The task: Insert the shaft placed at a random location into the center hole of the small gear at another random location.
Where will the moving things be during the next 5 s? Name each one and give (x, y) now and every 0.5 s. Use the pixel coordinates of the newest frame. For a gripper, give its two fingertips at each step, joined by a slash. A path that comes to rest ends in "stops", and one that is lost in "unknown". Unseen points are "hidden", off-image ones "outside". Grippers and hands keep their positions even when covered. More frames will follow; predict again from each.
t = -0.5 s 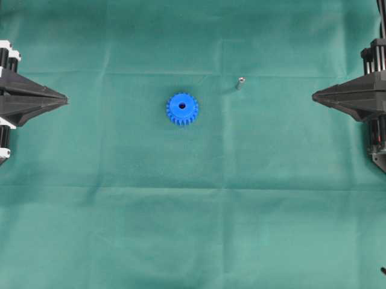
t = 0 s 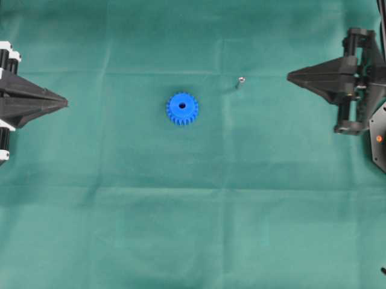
small metal shaft: (240, 83) (240, 83) (240, 83) (240, 83) (240, 79) (238, 71) (228, 76) (198, 90) (178, 96) (179, 100) (181, 103)
robot's left gripper: (57, 93)/(57, 96) (59, 94)/(59, 98) (60, 95)/(60, 99) (61, 96)/(61, 100) stops
robot's right gripper: (286, 77)/(286, 76) (248, 91)/(256, 58) (230, 89)/(240, 59) (233, 78)/(234, 73) (232, 74)/(233, 69) (234, 67)/(235, 62) (221, 73)/(223, 68) (186, 89)/(187, 84) (169, 92)/(170, 87) (170, 98)/(171, 93) (171, 101)/(172, 95)

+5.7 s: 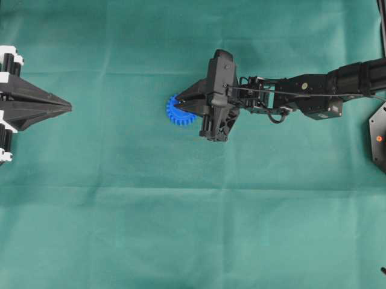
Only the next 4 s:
robot's right gripper: (172, 104)/(172, 99) (172, 104)/(172, 99) (168, 118)/(173, 85) (167, 108)/(172, 74) (186, 107)/(191, 72) (233, 109)/(237, 73) (253, 109)/(257, 72) (253, 113)/(256, 76) (253, 114)/(256, 77)

